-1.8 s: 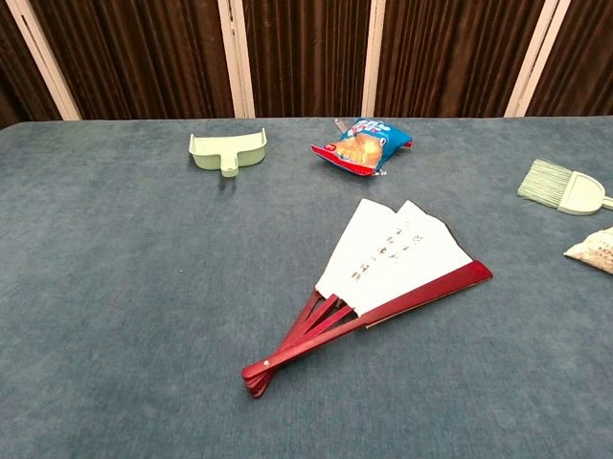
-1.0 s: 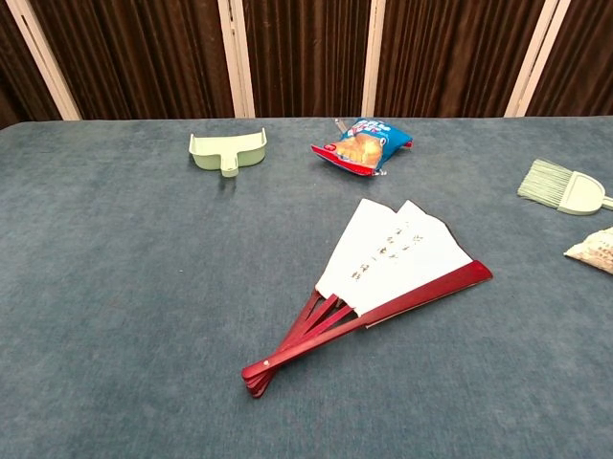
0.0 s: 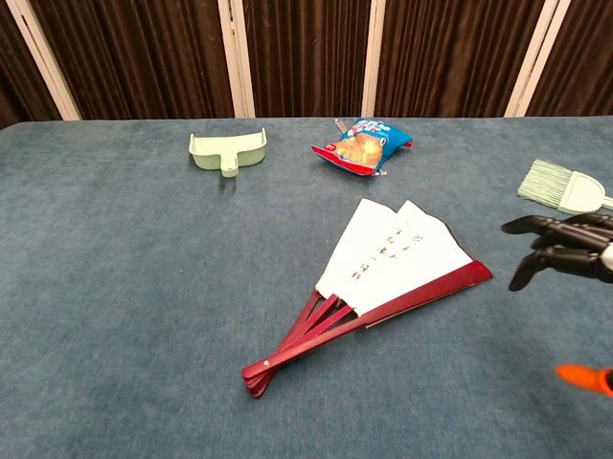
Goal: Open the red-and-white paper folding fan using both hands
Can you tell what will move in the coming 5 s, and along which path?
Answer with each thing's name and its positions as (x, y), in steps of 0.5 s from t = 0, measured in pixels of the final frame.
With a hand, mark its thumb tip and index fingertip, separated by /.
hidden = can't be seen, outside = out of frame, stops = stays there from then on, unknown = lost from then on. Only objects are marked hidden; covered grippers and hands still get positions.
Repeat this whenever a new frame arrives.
red-and-white paper folding fan: (376, 282) (376, 282) (376, 282) (376, 282) (376, 282) (376, 282) (375, 281) (376, 283) (368, 275) (354, 205) (352, 129)
right robot hand: (556, 370)/(512, 288) (492, 359)/(457, 289) (435, 349)/(407, 290) (408, 345)/(382, 291) (386, 340)/(369, 296) (372, 335)/(364, 305) (364, 328)/(360, 309) (362, 325)/(362, 311) (359, 310)/(361, 297) (363, 218)/(361, 198) (352, 110)/(351, 82)

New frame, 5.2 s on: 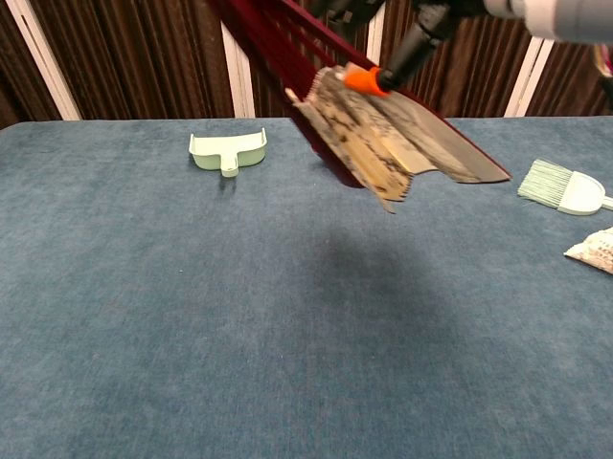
red-and-white paper folding fan: (356, 107) (238, 107) (166, 133) (140, 136) (142, 129) (149, 131) (147, 124) (164, 108) (200, 84) (249, 63) (291, 65)
left robot hand: outside outside outside (41, 220)/(33, 129) (91, 216)/(85, 142) (112, 195)/(97, 140) (103, 175)/(83, 130) (61, 147)/(43, 113) (11, 94)/(6, 63) (29, 69)/(20, 46) (34, 65)/(25, 44)
right robot hand: (343, 77)/(343, 46) (211, 72)/(209, 38) (109, 92)/(110, 57) (62, 84)/(65, 49) (55, 69)/(60, 34) (77, 70)/(81, 37) (108, 68)/(113, 38) (184, 49)/(193, 19) (283, 25)/(290, 2) (368, 19)/(376, 0) (431, 35)/(436, 11)

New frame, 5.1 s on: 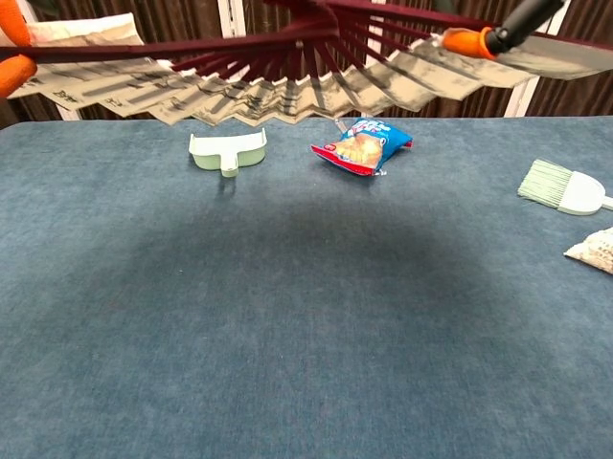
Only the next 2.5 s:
red-and-white paper folding fan: (299, 67) (309, 97) (363, 171) (390, 213) (412, 235) (412, 235)
left robot hand: (35, 65)/(25, 44) (54, 87)/(50, 67) (75, 102)/(76, 86) (76, 99)/(34, 0) outside outside
right robot hand: (443, 39)/(446, 13) (455, 87)/(459, 64) (490, 145)/(488, 132) (538, 191)/(483, 137) (611, 210)/(541, 155) outside

